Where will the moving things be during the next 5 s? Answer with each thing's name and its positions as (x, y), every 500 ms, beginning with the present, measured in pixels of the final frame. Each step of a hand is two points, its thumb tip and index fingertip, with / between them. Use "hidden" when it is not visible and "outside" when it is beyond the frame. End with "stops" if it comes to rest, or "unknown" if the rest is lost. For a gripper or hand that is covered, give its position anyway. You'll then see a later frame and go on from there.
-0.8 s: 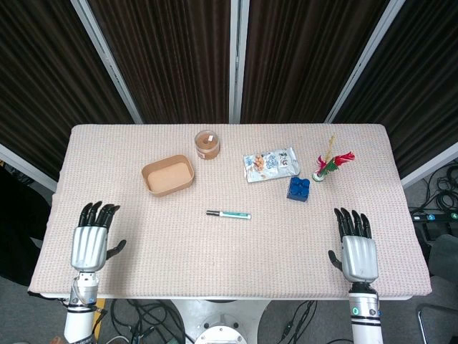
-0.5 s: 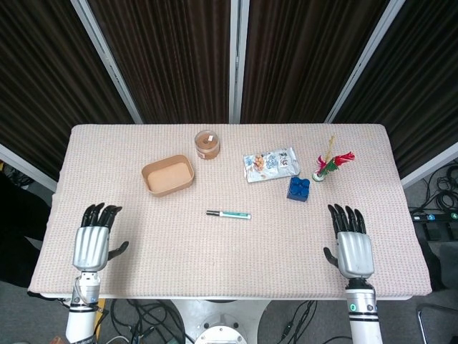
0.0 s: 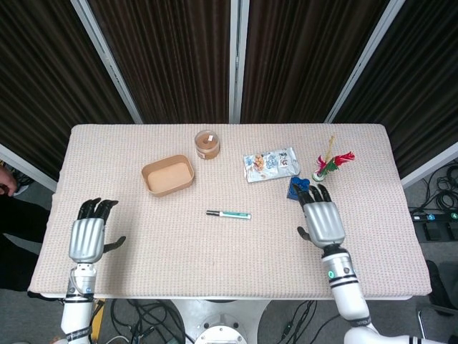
green and white marker pen: (232, 215) (232, 215) (232, 215) (232, 215) (232, 215) (232, 215) (232, 216) (233, 211) (232, 196) (226, 185) (218, 185)
black marker cap: (213, 213) (213, 213) (213, 213) (213, 213) (213, 213) (213, 213) (213, 217) (213, 213) (212, 197) (205, 186) (196, 187)
left robot hand: (125, 237)/(117, 202) (126, 237)/(118, 201) (127, 237)/(119, 200) (129, 236)/(121, 200) (128, 236)/(120, 201) (126, 236)/(118, 201) (126, 236)/(118, 201) (127, 235)/(119, 200) (148, 218)/(144, 187) (172, 201)/(171, 176) (182, 197)/(181, 173)
right robot hand: (299, 228)/(293, 184) (248, 212)/(239, 184) (244, 213)/(238, 193) (240, 216)/(237, 200) (237, 217)/(234, 205) (236, 217)/(234, 208) (235, 218)/(233, 210) (236, 213)/(235, 204) (238, 198)/(236, 186) (234, 187)/(231, 173) (224, 188)/(221, 173)

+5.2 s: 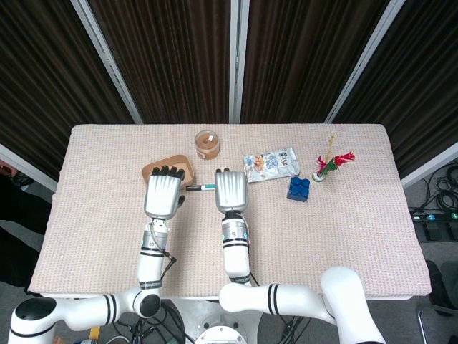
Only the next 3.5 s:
green and white marker pen: (215, 186) (210, 188) (209, 188) (210, 188) (210, 188) (216, 188) (241, 205) (242, 214)
black marker cap: (194, 188) (188, 189) (187, 189) (188, 189) (189, 189) (181, 188) (167, 205) (169, 221)
left robot hand: (183, 196)/(182, 173) (188, 191)/(188, 174) (185, 191)/(184, 175) (185, 190)/(184, 176) (185, 190)/(185, 177) (177, 189)/(175, 176) (164, 206)/(160, 193) (166, 222)/(167, 208)
right robot hand: (221, 188)/(218, 173) (215, 190)/(212, 175) (214, 190)/(211, 174) (215, 190)/(212, 174) (215, 190)/(213, 174) (224, 190)/(222, 174) (250, 207)/(248, 193) (250, 215)/(248, 202)

